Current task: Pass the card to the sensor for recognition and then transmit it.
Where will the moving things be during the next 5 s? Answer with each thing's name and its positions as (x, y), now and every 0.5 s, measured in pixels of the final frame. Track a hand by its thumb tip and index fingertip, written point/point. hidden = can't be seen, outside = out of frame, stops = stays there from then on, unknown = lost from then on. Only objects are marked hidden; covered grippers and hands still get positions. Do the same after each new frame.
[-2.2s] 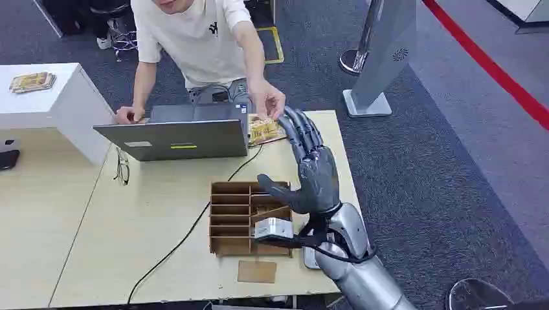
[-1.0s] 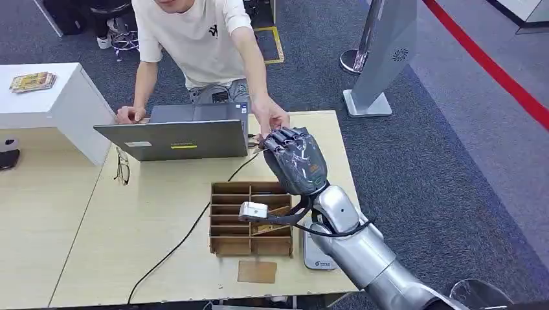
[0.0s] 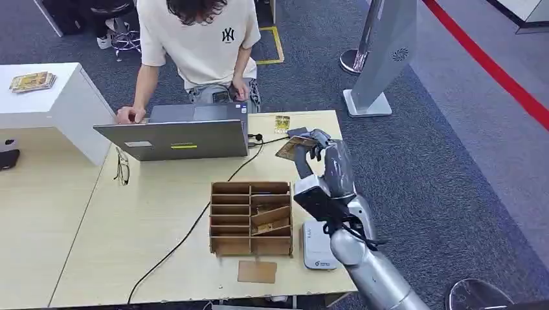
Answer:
yellow printed card: (296, 148) (317, 170) (334, 195) (339, 216) (343, 227) (334, 225) (327, 226) (330, 224) (333, 227) (329, 228) (328, 228)
yellow printed card: (282, 124) (282, 124) (282, 124) (282, 124) (282, 124) (278, 118) (272, 93) (267, 86) (258, 101) (262, 104) (220, 181)
robot hand: (299, 148)/(300, 137) (328, 168)/(336, 158) (342, 191)/(351, 184) (346, 214)/(354, 207) (350, 225)/(356, 217) (340, 223)/(345, 213) (332, 223)/(336, 212) (331, 224)/(337, 212) (331, 228)/(335, 217) (326, 229)/(329, 218) (326, 229)/(328, 218)
human hand on the left: (137, 120)/(127, 122) (148, 115)/(138, 118) (189, 95)/(182, 101) (216, 88)/(206, 102) (217, 86)/(208, 102) (212, 89)/(203, 102) (190, 92)/(182, 103) (138, 103)/(134, 109) (137, 119)/(126, 122) stops
human hand on the right: (235, 92)/(242, 99) (234, 98)/(241, 101) (234, 98)/(241, 101) (234, 98)/(241, 101) (242, 100)/(248, 106) (268, 104)/(277, 117) (267, 87)/(272, 92) (262, 89)/(266, 92) (262, 98)/(266, 104) (266, 91)/(269, 97) (225, 169)/(220, 177)

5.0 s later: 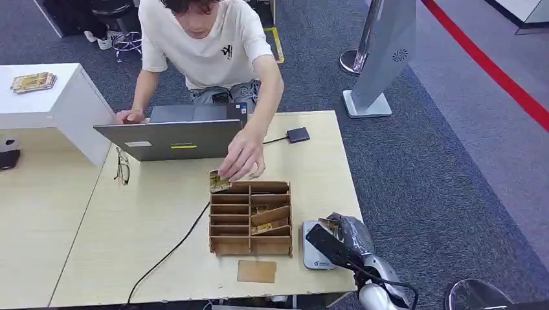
yellow printed card: (220, 181) hidden hidden hidden (226, 206) stops
human hand on the left: (135, 118)/(123, 122) (133, 118)/(122, 122) (132, 117)/(121, 122) (132, 117)/(121, 122) (132, 117)/(121, 122) (132, 117)/(121, 122) (131, 118)/(120, 122) (158, 101)/(151, 108) (211, 95)/(205, 102) (229, 95)/(224, 103) (220, 92)/(217, 102)
human hand on the right: (225, 169)/(220, 177) (237, 187)/(220, 191) (249, 205)/(220, 205) (253, 212)/(222, 214) (237, 166)/(230, 173) (247, 91)/(249, 97) (245, 92)/(251, 98) (239, 95)/(246, 103) (243, 88)/(251, 100) (237, 87)/(250, 99) (225, 89)/(241, 98)

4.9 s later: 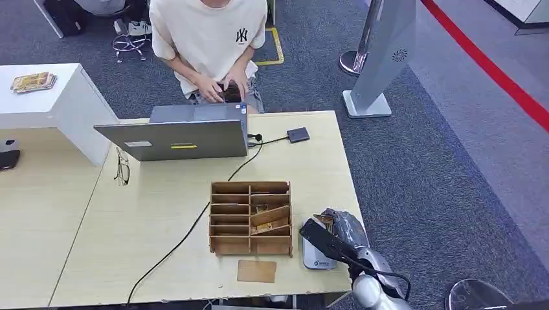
yellow printed card: (323, 225) (322, 225) (321, 225) (321, 225) (321, 224) (321, 222) (342, 200) (342, 192) (300, 169) (265, 126) (273, 95)
robot hand: (322, 227)/(323, 213) (321, 227)/(323, 213) (321, 227)/(322, 213) (320, 227)/(322, 213) (320, 226)/(321, 212) (320, 224)/(321, 211) (346, 199)/(351, 189) (348, 191)/(354, 181) (309, 167)/(314, 156) (274, 124)/(280, 110) (279, 92)/(283, 80)
human hand on the left: (221, 91)/(220, 101) (213, 98)/(208, 104) (177, 107)/(170, 112) (130, 121)/(120, 123) stops
human hand on the right: (225, 87)/(242, 98) (226, 95)/(238, 101) (234, 96)/(244, 103) (241, 100)/(248, 106) (240, 100)/(248, 106) (238, 98)/(245, 101) (225, 89)/(237, 100) (223, 88)/(237, 101) (250, 78)/(255, 86) (256, 94)/(270, 107) (260, 107)/(262, 120)

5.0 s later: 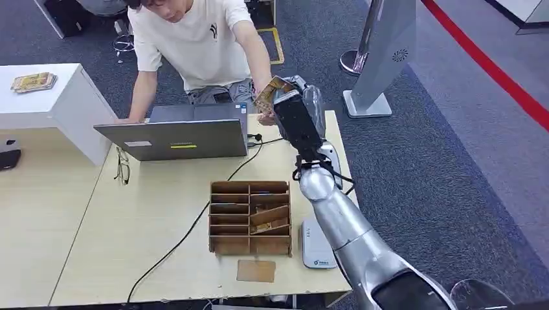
yellow printed card: (273, 95) (269, 86) (264, 77) (239, 74) (245, 77) (246, 77) (247, 77) (247, 80) (246, 83) (245, 88) (244, 94)
robot hand: (279, 92)/(283, 80) (266, 110)/(288, 76) (254, 128)/(293, 72) (252, 161)/(291, 106) (272, 168)/(267, 158) (266, 181)/(264, 163) (259, 194)/(261, 168) (261, 199)/(262, 172) (265, 202)/(264, 176) (264, 204)/(261, 177) (261, 205)/(257, 179)
human hand on the right: (260, 107)/(262, 120) (260, 91)/(265, 99) (261, 74)/(268, 79) (232, 74)/(230, 79) (240, 80)/(245, 86) (242, 79)/(247, 85) (244, 78)/(248, 83) (244, 79)/(248, 85) (244, 80)/(248, 87) (243, 85)/(248, 91) (242, 90)/(247, 96)

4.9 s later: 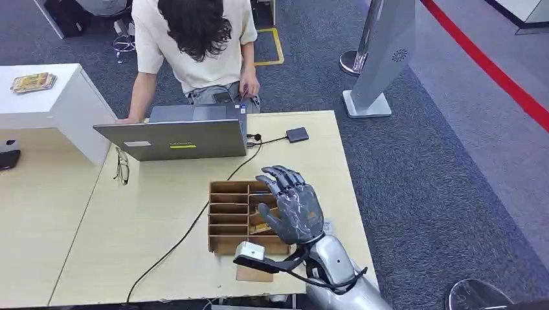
yellow printed card: (244, 94) (245, 92) (244, 94) (246, 95) (247, 96) (247, 96) (245, 96) (244, 95) (246, 93) (248, 91) (263, 98)
yellow printed card: (267, 194) (267, 194) (267, 194) (267, 194) (267, 194) (267, 195) (266, 195) (266, 194) (267, 185) (267, 177) (267, 177)
robot hand: (261, 206)/(256, 177) (263, 202)/(261, 187) (265, 204)/(262, 187) (261, 203)/(257, 185) (258, 202)/(253, 183) (256, 201)/(252, 183) (258, 200)/(254, 186) (260, 197)/(257, 186) (264, 186)/(262, 177) (268, 175)/(267, 167) (270, 173)/(270, 165)
human hand on the right: (241, 91)/(247, 97) (244, 87)/(248, 93) (244, 91)/(249, 98) (245, 92)/(250, 99) (246, 93)/(251, 100) (246, 93)/(251, 100) (244, 91)/(250, 98) (243, 90)/(250, 96) (244, 89)/(250, 94) (246, 88)/(251, 93) (262, 93)/(268, 98)

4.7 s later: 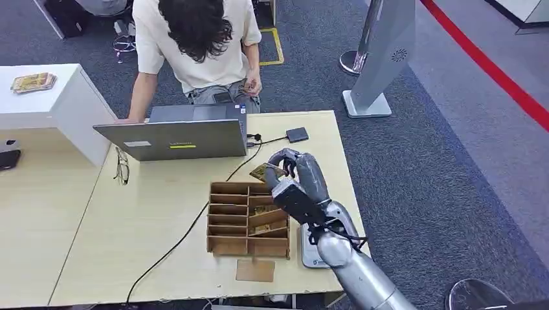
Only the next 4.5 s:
yellow printed card: (249, 91) (273, 103) (292, 113) (291, 119) stops
yellow printed card: (268, 173) (266, 179) (261, 183) (242, 177) (234, 160) (239, 138) (242, 134) hidden hidden (245, 89)
robot hand: (269, 170)/(269, 163) (270, 175)/(271, 167) (267, 177)/(267, 168) (245, 172)/(245, 163) (231, 157)/(230, 147) (232, 138)/(229, 126) (235, 141)/(232, 121) (241, 153)/(233, 127) (252, 168)/(237, 145) (264, 184)/(241, 163)
human hand on the right: (246, 87)/(251, 92) (273, 97)/(280, 102) (288, 105)/(297, 110) (260, 102)/(270, 110) (240, 105)/(254, 114) (242, 117)/(255, 123) (253, 123)/(262, 129) (253, 118)/(263, 124) (247, 103)/(254, 110) (241, 89)/(246, 95)

